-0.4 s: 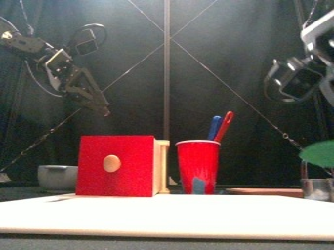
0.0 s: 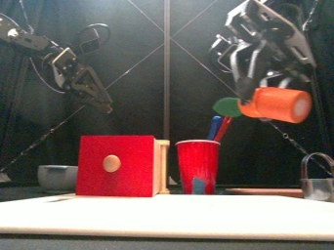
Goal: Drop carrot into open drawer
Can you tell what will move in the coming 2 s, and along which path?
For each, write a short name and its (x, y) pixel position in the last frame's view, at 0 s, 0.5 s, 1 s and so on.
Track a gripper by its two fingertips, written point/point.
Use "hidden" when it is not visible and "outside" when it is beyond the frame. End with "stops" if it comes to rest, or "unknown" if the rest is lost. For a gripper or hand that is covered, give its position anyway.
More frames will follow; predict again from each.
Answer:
orange toy carrot with green leaf: (269, 105) (185, 111) (139, 120) (137, 127) (140, 129)
left gripper: (109, 113)/(112, 110) (104, 119)/(110, 112) (101, 124)/(106, 117) (95, 120)/(101, 113) (94, 115)/(99, 109)
right gripper: (243, 104)/(266, 107) (170, 112)/(190, 111) (125, 119)/(145, 118) (123, 131)/(144, 129) (124, 137)/(147, 135)

